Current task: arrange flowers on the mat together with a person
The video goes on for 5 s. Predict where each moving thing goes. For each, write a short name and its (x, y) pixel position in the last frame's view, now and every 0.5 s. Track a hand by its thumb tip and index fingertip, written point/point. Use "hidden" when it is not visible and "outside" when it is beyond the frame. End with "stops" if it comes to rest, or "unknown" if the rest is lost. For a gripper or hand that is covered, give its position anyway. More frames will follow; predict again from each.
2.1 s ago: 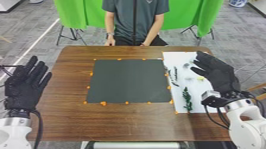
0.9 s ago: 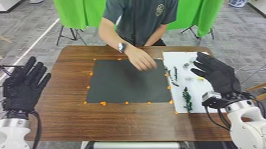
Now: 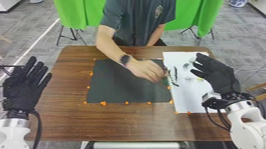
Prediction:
leafy green sprig: (163, 80) (134, 85) (106, 90) stops
thin branching sprig with buds: hidden hidden (217, 100) (217, 100) (217, 100) (217, 100) (217, 100) (217, 100) (217, 100) (211, 95) (182, 84)
left robot hand: (51, 74)/(46, 67) (51, 75)/(47, 68) (52, 75)/(48, 68) (52, 76)/(47, 69) (53, 76)/(49, 69) (55, 77)/(51, 70) (55, 77)/(51, 70) (55, 78)/(52, 71) (56, 78)/(53, 71) (58, 79)/(54, 72) (61, 80)/(58, 73)
right robot hand: (191, 71)/(193, 64) (192, 73)/(194, 66) (194, 74)/(196, 68) (195, 74)/(197, 67) (203, 75)/(207, 67) (216, 81)/(227, 72) (223, 91)/(240, 84) (222, 100)/(235, 93) (218, 101)/(227, 95) (212, 95)/(218, 97) (183, 82)/(188, 84)
human hand (with watch) on the left: (162, 73)/(164, 77) (133, 78)/(135, 82) (104, 82)/(106, 87) (101, 74)/(104, 80) (108, 36)/(106, 40) (111, 44)/(109, 47) stops

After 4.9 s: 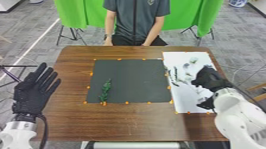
thin branching sprig with buds: (191, 84) (147, 82) (139, 85) (132, 88) (126, 91) (126, 91) (125, 90) (123, 89) (123, 89) (123, 90) (124, 91)
left robot hand: (60, 80)/(57, 73) (65, 79)/(62, 72) (68, 80)/(65, 73) (71, 80)/(68, 73) (73, 81)/(70, 74) (74, 81)/(71, 74) (74, 81)/(71, 74) (73, 81)/(69, 74) stops
right robot hand: (192, 82)/(197, 84) (147, 81)/(151, 82) (139, 84)/(143, 84) (130, 88)/(134, 85) (124, 91)/(127, 87) (123, 92)/(126, 88) (124, 91)/(127, 88) (122, 90)/(128, 85) (123, 90)/(130, 84) (120, 94)/(129, 86) (122, 93)/(128, 87)

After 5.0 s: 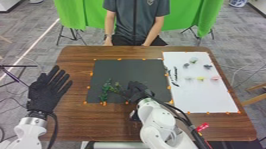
dark green forked sprig: (172, 76) (172, 76) (172, 76) (172, 76) (172, 76) (172, 76) (160, 83) (147, 92) stops
left robot hand: (71, 82)/(68, 75) (66, 80)/(63, 74) (61, 79)/(57, 73) (56, 77)/(51, 70) (54, 77)/(49, 70) (53, 76)/(48, 70) (51, 77)/(46, 70) (51, 77)/(46, 70) (52, 76)/(46, 68) stops
right robot hand: (122, 93)/(128, 87) (145, 84)/(149, 77) (168, 75)/(171, 67) (192, 69)/(192, 62) (191, 74)/(194, 68) (194, 78)/(197, 72) (197, 77)/(200, 71) (198, 76)/(200, 71) (199, 74)/(201, 69) (199, 73)/(196, 61) (186, 74)/(185, 62)
human hand (with watch) on the left: (112, 44)/(110, 47) (112, 44)/(110, 47) (112, 44)/(110, 47) (112, 44)/(110, 47) (120, 30)/(119, 34) (168, 69)/(171, 69) (156, 76)/(157, 80) (137, 71)/(136, 76) (117, 37)/(116, 41) (112, 41)/(110, 44) (112, 44)/(110, 47)

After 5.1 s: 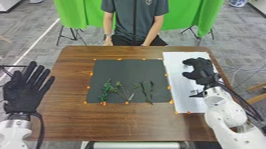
white flower: (189, 79) hidden hidden hidden hidden (126, 73) (96, 80) hidden hidden (97, 95) (97, 95)
left robot hand: (54, 77)/(49, 70) (54, 77)/(49, 70) (56, 78)/(52, 70) (57, 79)/(53, 72) (56, 80)/(52, 73) (56, 82)/(52, 75) (59, 85)/(56, 78) (63, 84)/(60, 77) (62, 86)/(59, 79) (60, 85)/(57, 78) (56, 85)/(52, 78)
right robot hand: (182, 74)/(183, 62) (183, 79)/(183, 70) (186, 83)/(186, 75) (188, 80)/(189, 75) (158, 76)/(157, 71) (127, 75)/(124, 69) (96, 84)/(91, 78) (88, 90)/(83, 83) (89, 94)/(86, 84) (88, 92)/(88, 81) (112, 78)/(112, 65)

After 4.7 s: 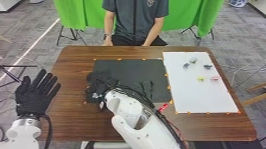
yellow flower: (201, 79) hidden hidden (201, 79) (200, 78) (198, 78) (167, 72) (116, 69) (107, 74) stops
left robot hand: (59, 84)/(56, 77) (53, 85)/(50, 78) (49, 84)/(44, 77) (47, 83)/(43, 76) (50, 84)/(46, 77) (52, 84)/(48, 77) (52, 84)/(49, 77) (53, 84)/(49, 77) (53, 84)/(49, 76) (53, 84)/(49, 77) (57, 84)/(53, 78)
right robot hand: (87, 91)/(88, 79) (129, 69)/(128, 56) (175, 64)/(173, 50) (200, 79)/(205, 71) (198, 81)/(203, 74) (196, 79)/(200, 72) (196, 72)/(201, 65) (198, 74)/(203, 66) (200, 76)/(203, 69) (211, 73)/(212, 64) (217, 75)/(218, 65)
human hand (with watch) on the left: (113, 44)/(110, 47) (113, 44)/(110, 47) (113, 44)/(111, 47) (117, 44)/(114, 47) (167, 61)/(167, 67) (196, 72)/(197, 78) (166, 68)/(166, 72) (115, 66)/(113, 70) (108, 52)/(105, 56) (112, 42)/(107, 45) (113, 44)/(109, 46)

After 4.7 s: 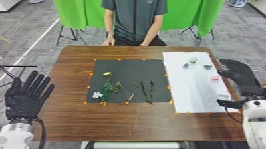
pink flower: (215, 78) (215, 80) (215, 82) (195, 77) (158, 71) (120, 73) (111, 81) (113, 81) (113, 83) (113, 84) (114, 85)
left robot hand: (53, 85)/(49, 78) (59, 84)/(55, 77) (66, 83)/(62, 76) (68, 83)/(64, 76) (69, 83)/(65, 77) (71, 83)/(68, 77) (74, 82)/(70, 75) (75, 81)/(72, 75) (75, 82)/(72, 75) stops
right robot hand: (218, 72)/(219, 60) (216, 78)/(218, 69) (214, 83)/(217, 77) (194, 79)/(197, 74) (158, 73)/(160, 68) (123, 75)/(121, 70) (113, 83)/(111, 77) (114, 84)/(112, 77) (114, 86)/(112, 78) (115, 88)/(113, 78) (124, 88)/(123, 79)

